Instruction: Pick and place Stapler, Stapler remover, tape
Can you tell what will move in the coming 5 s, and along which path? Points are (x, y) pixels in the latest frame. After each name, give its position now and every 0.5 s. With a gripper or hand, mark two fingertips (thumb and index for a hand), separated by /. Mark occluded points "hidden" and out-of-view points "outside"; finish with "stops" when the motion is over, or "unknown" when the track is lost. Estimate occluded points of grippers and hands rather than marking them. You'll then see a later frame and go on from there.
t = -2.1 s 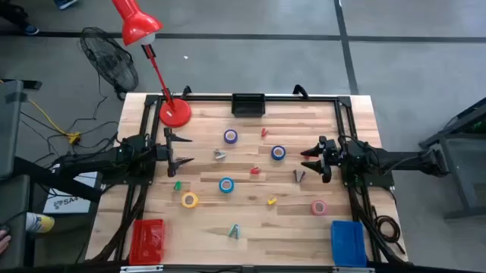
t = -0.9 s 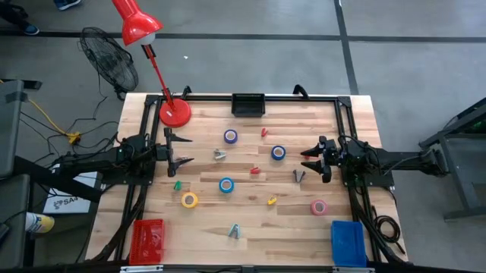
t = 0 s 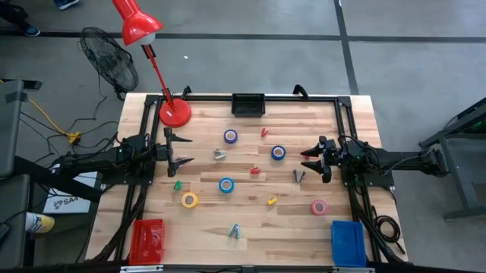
robot's right gripper: (300, 163)/(300, 155) (300, 163)/(300, 155) (300, 163)/(300, 155) (300, 163)/(300, 155) (301, 163)/(301, 155) (295, 161)/(296, 152) (290, 160)/(290, 149) (287, 163)/(284, 153) (282, 164)/(280, 154) (282, 162)/(281, 155) (284, 158)/(284, 156)

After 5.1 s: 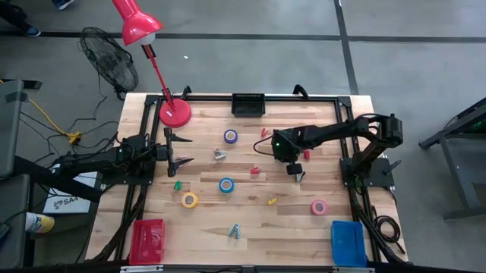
robot's right gripper: (285, 158)/(284, 157) (294, 160)/(293, 159) (322, 180)/(321, 178) (340, 204)/(340, 203) (348, 228)/(349, 226) (346, 244)/(347, 243) (341, 236)/(343, 234) (340, 238)/(344, 233) (335, 238)/(339, 231) (319, 222)/(321, 214) (317, 215)/(320, 207)

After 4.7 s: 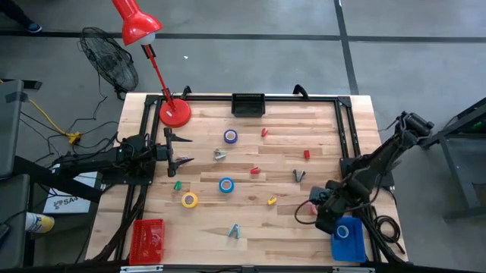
robot's right gripper: (319, 218)/(321, 209) (316, 214)/(319, 206) (314, 212)/(319, 204) (311, 210)/(316, 203) (311, 212)/(317, 205) (314, 209)/(317, 206) (317, 215)/(318, 214) (321, 223)/(322, 221) (327, 226)/(328, 225) (342, 239)/(343, 237) (347, 246)/(348, 245)

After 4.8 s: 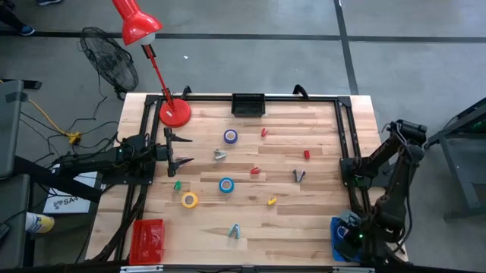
robot's right gripper: (348, 244)/(349, 243) (344, 249)/(345, 248) (338, 252)/(339, 251) (340, 254)/(342, 252) (339, 257)/(346, 252) (340, 255)/(345, 248) (333, 241)/(337, 233) (328, 212)/(332, 205) (316, 185)/(322, 179) (310, 167)/(319, 165) (306, 158)/(314, 155)

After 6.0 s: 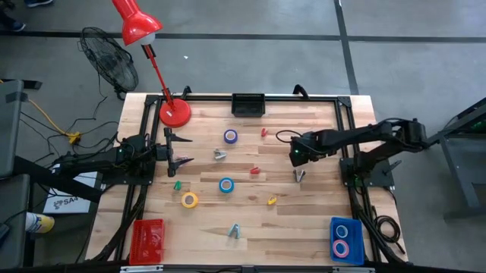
hand on the left: outside outside outside outside outside (264, 271)/(279, 263) (258, 266)/(271, 249) (258, 258)/(267, 242) (259, 261)/(268, 247) (258, 267)/(266, 257) (257, 271)/(265, 268)
robot's right gripper: (305, 158)/(312, 156) (304, 158)/(311, 156) (305, 158)/(309, 157) (302, 158)/(304, 157) (281, 136)/(283, 134) (260, 118)/(262, 117) (253, 110)/(255, 109) (251, 109)/(255, 107) (257, 113)/(261, 108) (269, 127)/(265, 121) (269, 133)/(263, 128)

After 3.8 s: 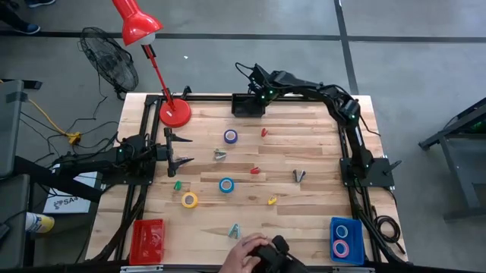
red mini stapler: (264, 133) hidden hidden hidden hidden hidden hidden (258, 119) (254, 110) (252, 104) (251, 103)
hand on the left: (259, 259)/(268, 243) (258, 265)/(267, 253) (257, 270)/(266, 264) (256, 271)/(265, 268) (255, 271)/(264, 269) (256, 271)/(264, 268) (257, 271)/(264, 270) (255, 271)/(263, 269) (258, 266)/(266, 255) (260, 262)/(269, 246) (262, 259)/(271, 243)
hand on the right: outside outside (274, 265)/(286, 259) (273, 265)/(285, 258) (272, 264)/(284, 257) (275, 265)/(286, 259) (286, 271)/(294, 268) outside outside outside outside
robot's right gripper: (252, 109)/(257, 106) (268, 124)/(266, 117) (269, 133)/(263, 128) (268, 133)/(262, 129) (267, 133)/(260, 129) (269, 135)/(263, 131) (269, 136)/(268, 134) (262, 121)/(262, 119) (256, 109)/(257, 107) stops

